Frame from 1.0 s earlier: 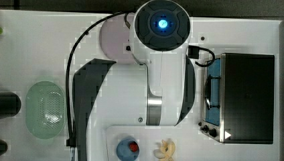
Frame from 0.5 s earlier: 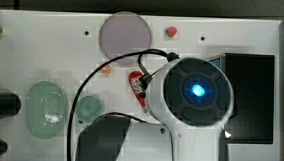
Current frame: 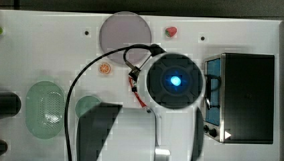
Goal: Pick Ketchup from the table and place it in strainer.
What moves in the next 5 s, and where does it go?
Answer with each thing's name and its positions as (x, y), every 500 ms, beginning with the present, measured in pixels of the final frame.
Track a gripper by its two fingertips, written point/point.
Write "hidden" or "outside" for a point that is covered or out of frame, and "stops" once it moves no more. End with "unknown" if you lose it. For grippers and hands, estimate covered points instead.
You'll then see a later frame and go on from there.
red ketchup bottle: (140, 90) hidden (140, 90) hidden (140, 90) (140, 90) (143, 90) (146, 82) (133, 85) (85, 98) (56, 100)
gripper: (164, 98)/(140, 79) (154, 89)/(130, 86) (155, 85)/(133, 88) (152, 89)/(133, 92) (151, 91)/(133, 94) (148, 91)/(135, 93) (152, 92)/(139, 94) (157, 84)/(141, 86) (142, 85)/(123, 88) (91, 97)/(74, 99) (55, 101)/(38, 102)

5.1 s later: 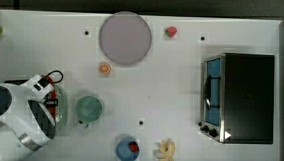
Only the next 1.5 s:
gripper: (53, 102)/(36, 103) (49, 103)/(33, 102) (52, 104)/(29, 102) (57, 102)/(34, 98)

